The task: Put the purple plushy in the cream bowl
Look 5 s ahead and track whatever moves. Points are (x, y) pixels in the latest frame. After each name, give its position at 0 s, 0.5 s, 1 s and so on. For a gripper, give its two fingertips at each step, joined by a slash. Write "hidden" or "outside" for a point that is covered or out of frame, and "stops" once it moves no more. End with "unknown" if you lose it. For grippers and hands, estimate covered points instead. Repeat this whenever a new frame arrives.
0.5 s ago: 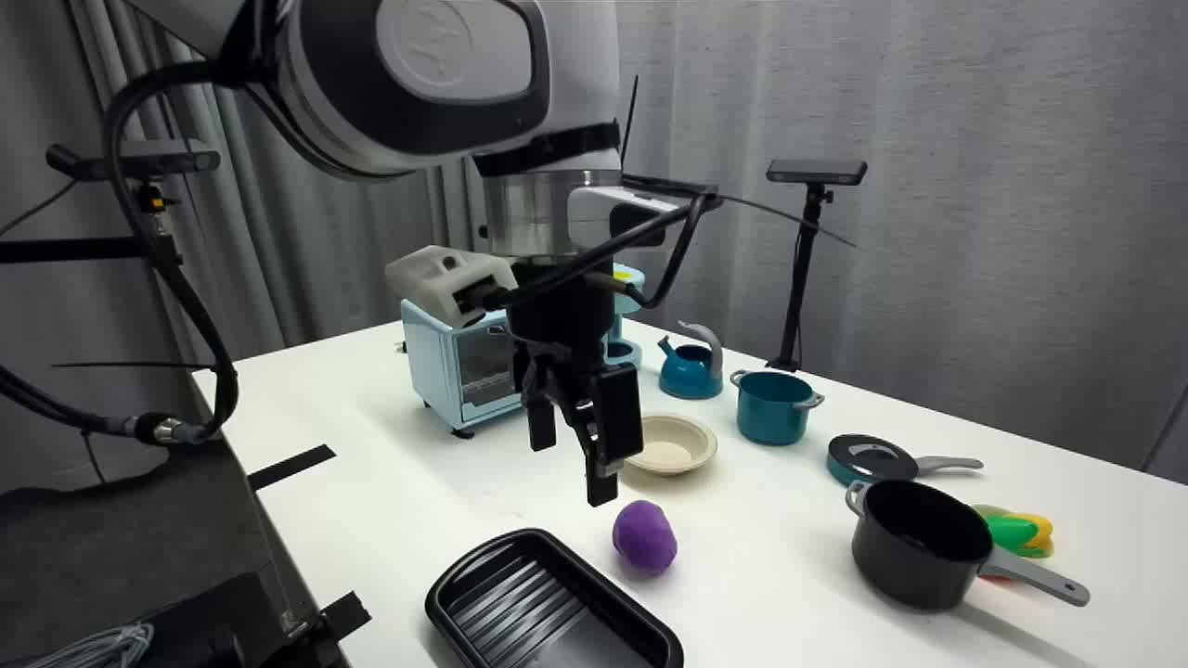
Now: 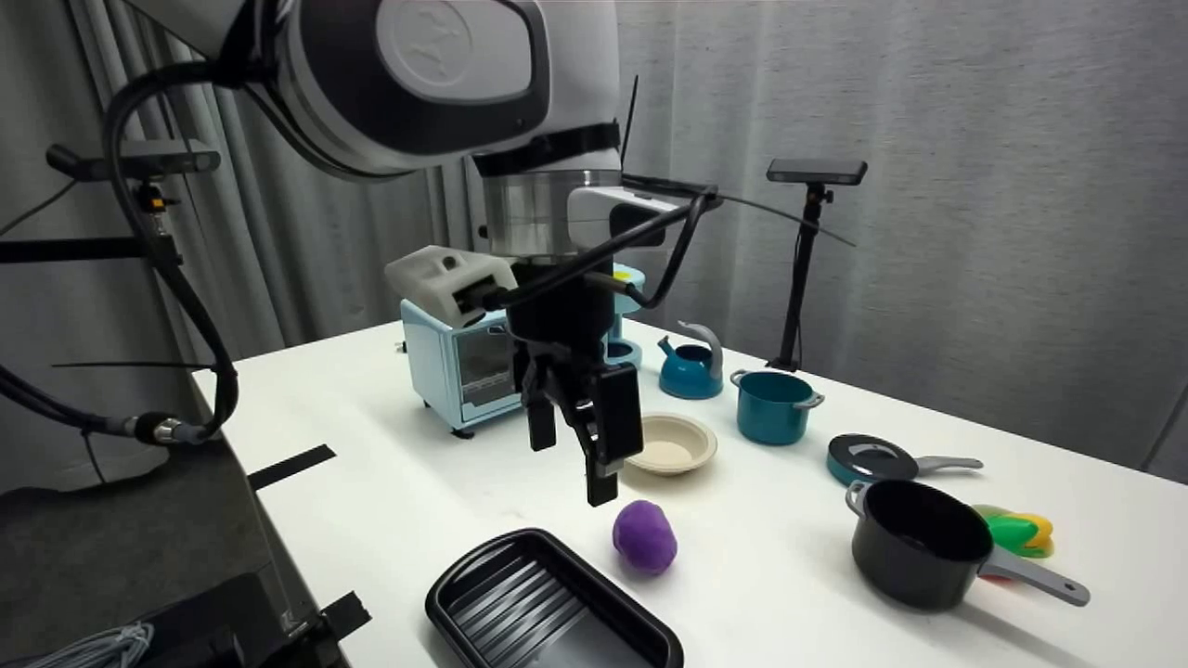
purple plushy: (644, 536) (644, 536) (644, 536) (644, 536) (644, 536) (643, 525) (646, 509) (646, 471) (644, 417) (646, 400) (654, 427)
robot gripper: (542, 445)/(601, 501) (540, 455)/(598, 508) (539, 465)/(595, 515) (567, 479)/(621, 525) (592, 494)/(642, 535) (611, 506)/(654, 542) (625, 506)/(657, 533) (629, 472)/(656, 495) (628, 421)/(657, 441) (631, 406)/(660, 424) (639, 432)/(667, 451)

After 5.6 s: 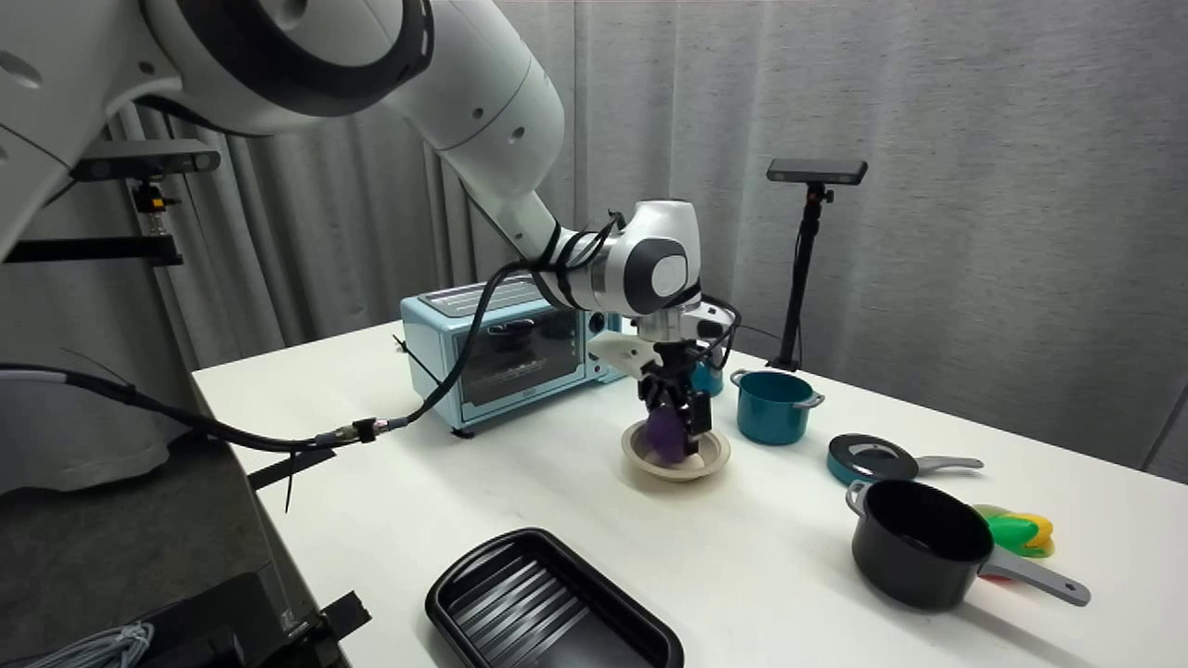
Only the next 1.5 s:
robot gripper: (651, 432)/(691, 453) (665, 417)/(704, 439) (679, 401)/(717, 425) (692, 386)/(730, 412)

